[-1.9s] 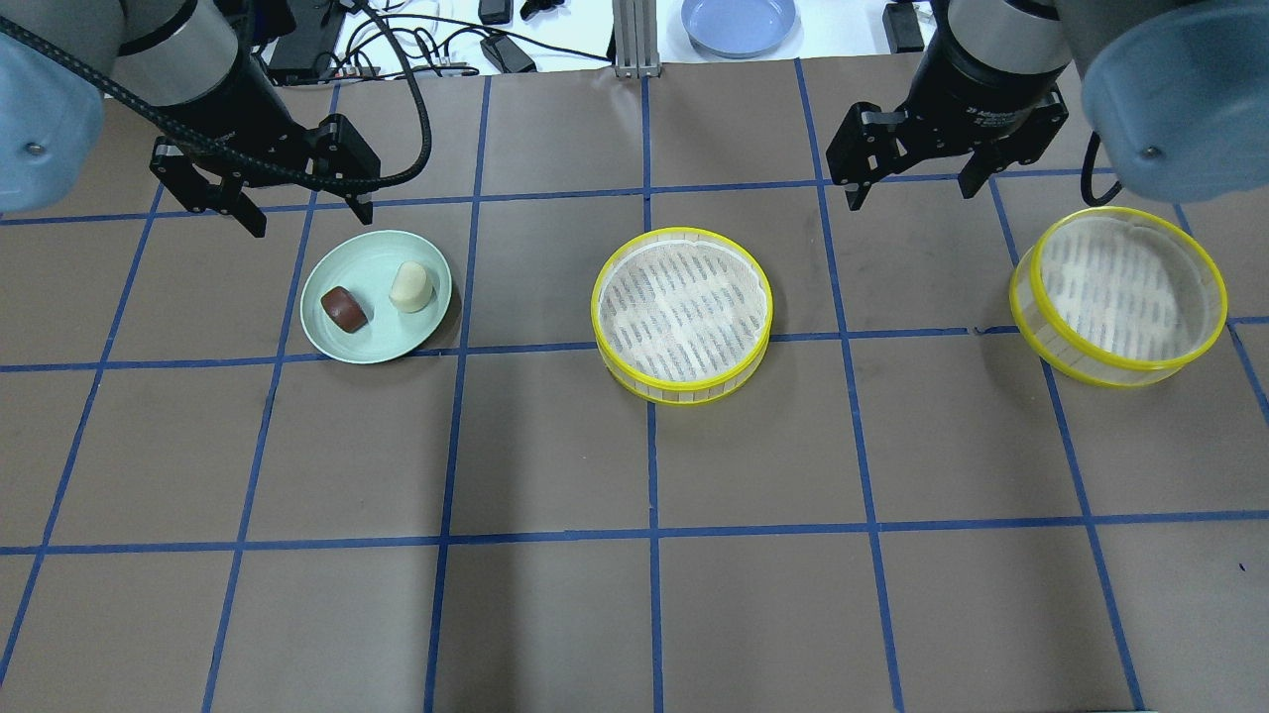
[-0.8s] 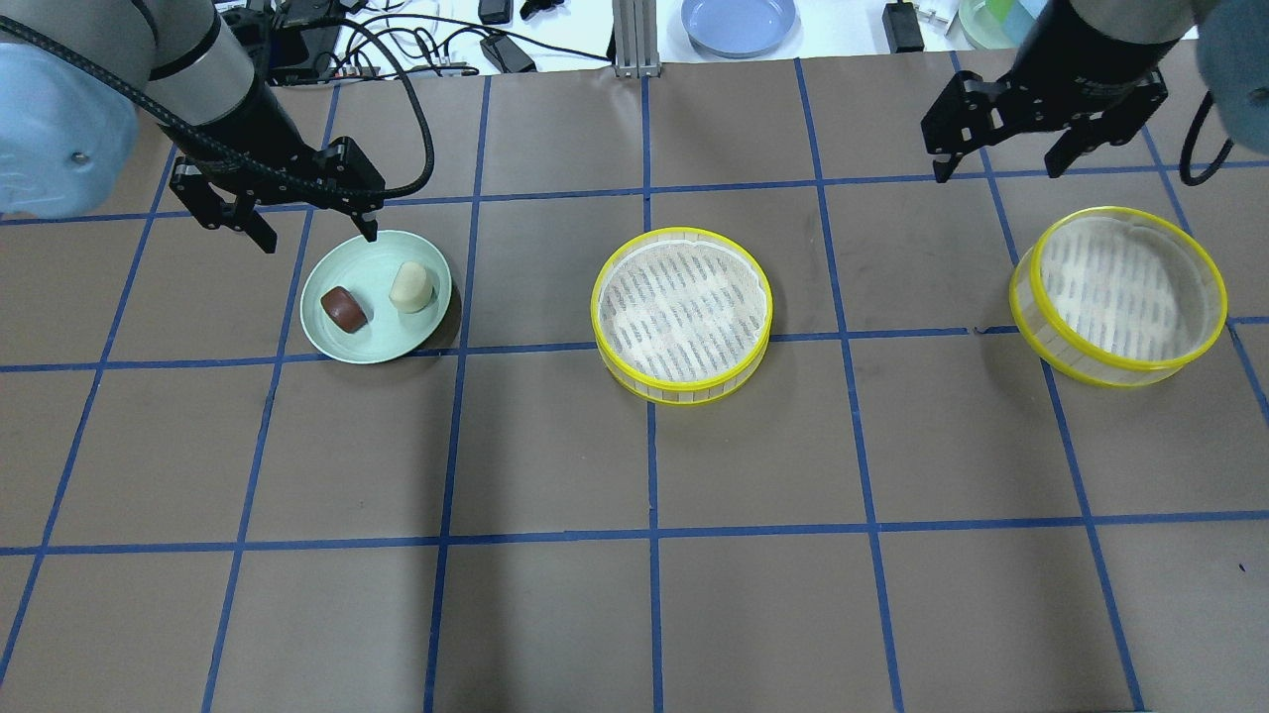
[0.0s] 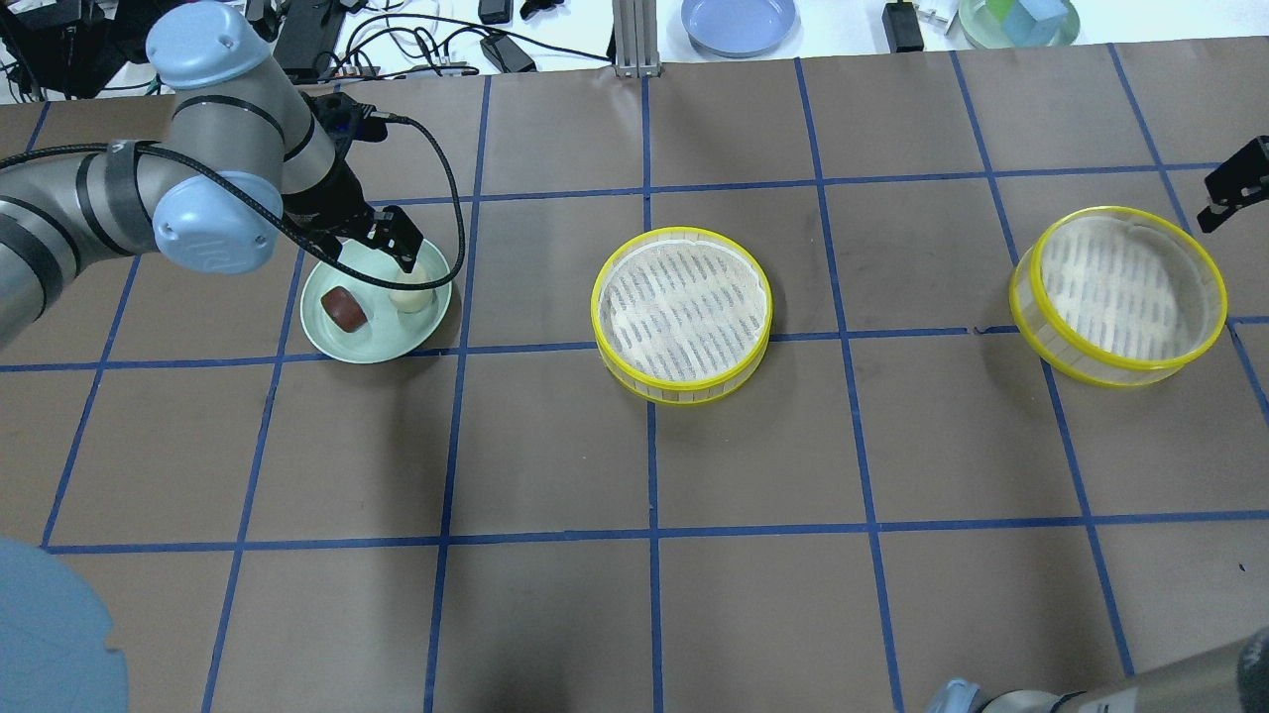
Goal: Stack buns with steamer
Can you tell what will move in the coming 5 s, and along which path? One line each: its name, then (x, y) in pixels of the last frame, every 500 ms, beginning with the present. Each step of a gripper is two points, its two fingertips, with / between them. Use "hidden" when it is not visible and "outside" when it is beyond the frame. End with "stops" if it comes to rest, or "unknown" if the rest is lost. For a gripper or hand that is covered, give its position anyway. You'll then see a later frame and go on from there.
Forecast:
white bun: (410, 285) (410, 285) (410, 285) (409, 281) hidden hidden hidden (634, 293) (642, 299) (652, 307) (662, 315)
yellow steamer basket: (1118, 295) (1118, 295) (1118, 295) (1118, 295) (1118, 295) (1124, 283) (1119, 264) (1104, 247) (1045, 232) (976, 218) (906, 204)
robot's left gripper: (340, 256)/(408, 266) (366, 272)/(427, 285) (384, 286)/(434, 297) (400, 280)/(413, 282) (463, 226)/(472, 225) (590, 255)/(596, 252) (635, 305)/(642, 303) (611, 315)/(666, 291) (606, 312)/(669, 283) (540, 271)/(610, 252) (384, 228)/(459, 224)
robot's right gripper: (1200, 224)/outside (1204, 248)/outside (1181, 267)/(1252, 268) (1177, 280)/(1233, 281) (1186, 286)/(1211, 287) (1203, 280)/(1210, 280) (1208, 257)/(1215, 257) (1194, 239)/(1202, 239) (1176, 220)/(1184, 220) (1144, 201)/(1152, 201) (1025, 190)/(1033, 190)

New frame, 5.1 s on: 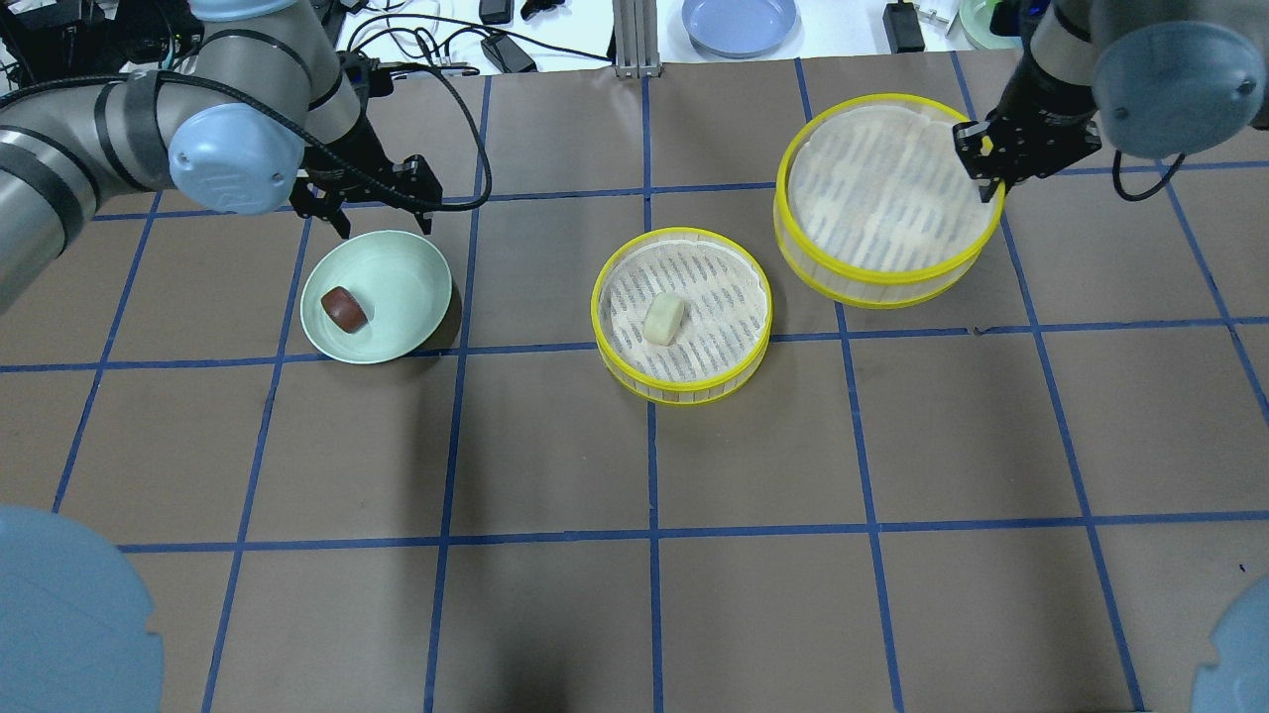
brown bun: (343, 309) (343, 309) (343, 309) (343, 309) (348, 301) (362, 282) (381, 262) (437, 243) (568, 244) (626, 273) (648, 313)
yellow steamer basket: (888, 200) (786, 241) (690, 280) (682, 286) stops
robot's left gripper: (354, 234)/(428, 229) (284, 286)/(353, 271) (299, 302)/(361, 276) (316, 306)/(370, 278) (333, 318)/(371, 298) (351, 300)/(362, 294) (391, 259)/(401, 253) (457, 235)/(464, 230) (574, 246)/(581, 240) (624, 282)/(641, 265) (612, 299)/(668, 243)
robot's right gripper: (986, 196)/(994, 196) (843, 237)/(851, 237) (784, 286)/(792, 286) (772, 297)/(779, 298) (769, 291)/(777, 292) (771, 291)/(778, 292) (771, 292)/(780, 293) (762, 288)/(790, 290) (800, 242)/(871, 247) (863, 206)/(962, 209) (892, 200)/(1007, 203)

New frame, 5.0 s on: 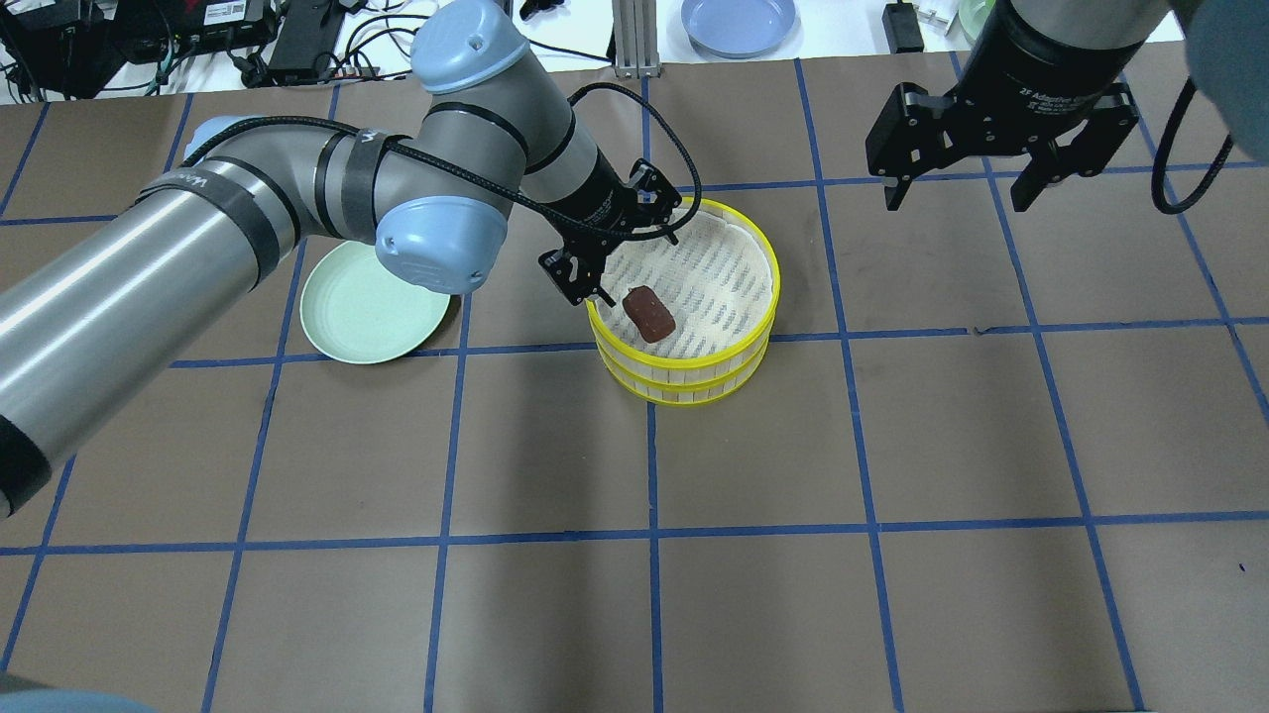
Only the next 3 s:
robot's left gripper: (612, 299)/(668, 243) (572, 266)/(641, 225) (457, 232)/(540, 219) (379, 217)/(468, 209) (324, 228)/(420, 223) (282, 238)/(378, 230) (284, 249)/(379, 241)

